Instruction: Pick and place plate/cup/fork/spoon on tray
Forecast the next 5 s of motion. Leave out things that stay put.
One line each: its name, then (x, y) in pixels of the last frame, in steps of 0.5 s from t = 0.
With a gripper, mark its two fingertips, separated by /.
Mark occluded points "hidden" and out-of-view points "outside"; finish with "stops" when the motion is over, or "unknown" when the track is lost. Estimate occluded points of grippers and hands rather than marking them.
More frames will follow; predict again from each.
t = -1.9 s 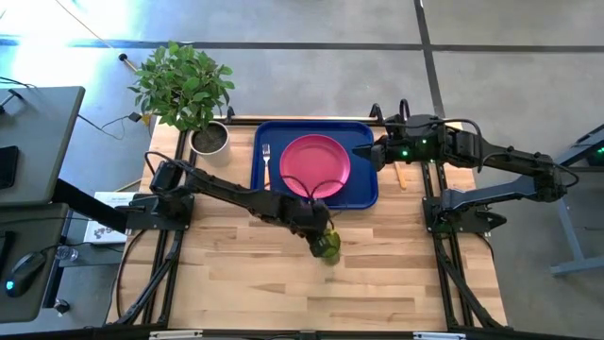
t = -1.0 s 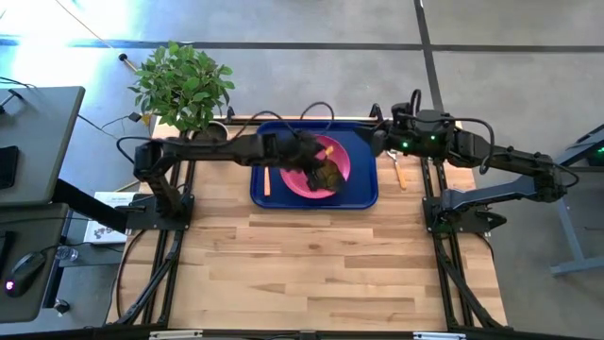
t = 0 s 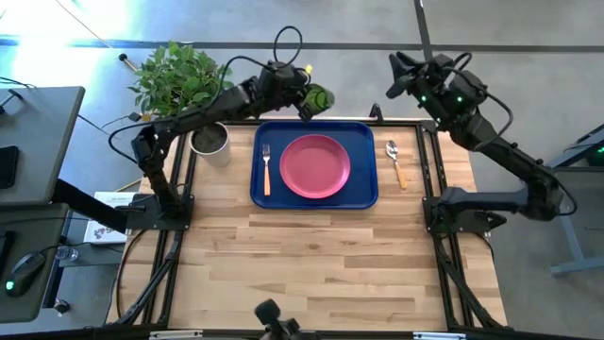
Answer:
green translucent cup: (319, 99) (311, 120) (309, 155) (306, 174) (302, 187) (296, 205) (295, 218) (300, 224) stops
robot's left gripper: (310, 88)/(310, 88) (307, 109)/(307, 109) (307, 142)/(307, 142) (306, 158)/(306, 159) (304, 173)/(304, 174) (290, 188)/(290, 188) (295, 207)/(295, 208) (303, 212)/(303, 213) (303, 214)/(303, 215) (303, 215)/(303, 220) (300, 208)/(300, 215)
robot's right gripper: (391, 56)/(396, 54) (368, 96)/(373, 96) (344, 137)/(348, 137) (324, 169)/(329, 169) (315, 178)/(320, 179) (321, 187)/(326, 187) stops

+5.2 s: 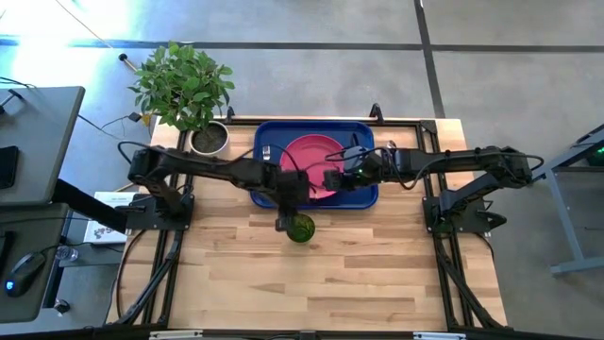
green translucent cup: (300, 228) (300, 228) (300, 228) (300, 228) (300, 228) (301, 228) (303, 227) (308, 211) (320, 176) (335, 145) (355, 129)
robot's left gripper: (297, 204)/(297, 212) (284, 187)/(285, 196) (272, 170)/(273, 179) (272, 168)/(273, 176) (271, 168)/(273, 176) (271, 168)/(273, 176) (271, 168)/(273, 176) (271, 168)/(273, 176) (271, 161)/(273, 169) (266, 139)/(269, 147) (260, 128)/(265, 135)
robot's right gripper: (323, 185)/(328, 184) (312, 190)/(316, 189) (316, 196)/(321, 194) (310, 214)/(316, 211) (310, 221)/(316, 217) (309, 223)/(315, 219) (312, 221)/(313, 221) (313, 208)/(313, 208) (327, 170)/(327, 170) (346, 134)/(346, 134) (366, 119)/(366, 119)

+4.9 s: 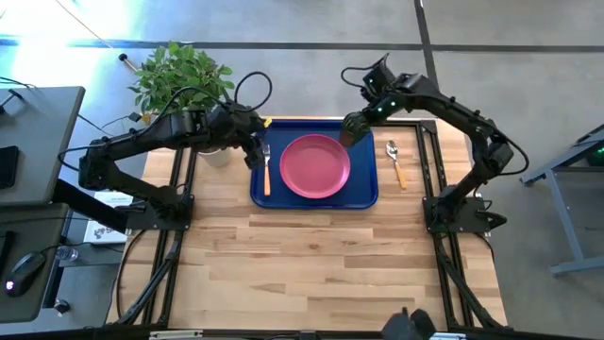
robot's right gripper: (363, 122)/(363, 122) (368, 122)/(368, 121) (364, 126)/(364, 126) (364, 129)/(365, 129) (363, 130)/(366, 128) (365, 122)/(369, 120) (377, 124)/(381, 123) (388, 159)/(392, 158) (395, 168)/(402, 167) stops

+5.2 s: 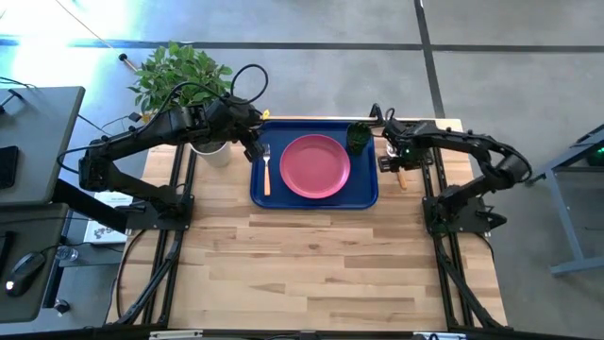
spoon with wooden handle: (396, 164) (396, 164) (397, 162) (398, 157) (392, 158) (377, 174) (362, 189) (351, 213) (339, 238) (340, 245) (340, 251)
robot's left gripper: (258, 124)/(263, 131) (258, 124)/(263, 131) (258, 124)/(263, 131) (258, 124)/(263, 131) (258, 124)/(263, 131) (259, 126)/(263, 133) (259, 128)/(264, 135) (264, 141)/(270, 145) (268, 157)/(274, 161) (269, 168)/(275, 172) (269, 170)/(275, 175)
robot's right gripper: (395, 172)/(403, 171) (395, 172)/(401, 172) (397, 172)/(399, 172) (397, 163)/(399, 162) (399, 152)/(402, 152) (390, 162)/(393, 162) (361, 197)/(364, 197) (347, 230)/(349, 229) (339, 246)/(341, 245) (342, 257)/(344, 257) (343, 263)/(345, 263)

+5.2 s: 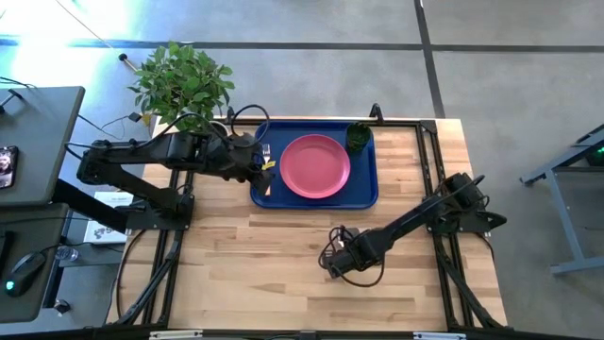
robot's left gripper: (269, 170)/(275, 175) (269, 170)/(274, 175) (269, 170)/(274, 175) (269, 170)/(275, 174) (289, 173)/(294, 176) (325, 191)/(328, 192) (337, 193)/(339, 194) (346, 202)/(351, 203) (350, 224)/(358, 225) (346, 244)/(354, 244) (355, 243)/(362, 244)
robot's right gripper: (343, 263)/(345, 263) (341, 261)/(345, 261) (341, 253)/(346, 253) (337, 208)/(341, 207) (352, 177)/(355, 174) (376, 175)/(378, 171) (383, 177)/(385, 173) stops

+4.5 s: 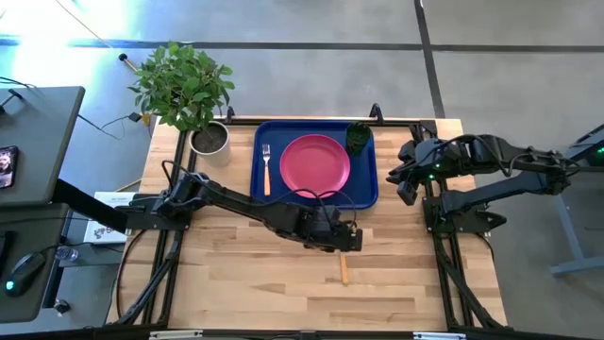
robot's left gripper: (346, 244)/(354, 244) (355, 243)/(362, 244) (357, 238)/(361, 239) (354, 239)/(361, 240) (346, 252)/(354, 253) (336, 255)/(344, 256) (335, 254)/(343, 254) (338, 252)/(345, 252) (337, 255)/(344, 256) (331, 253)/(335, 254) (330, 253)/(332, 254)

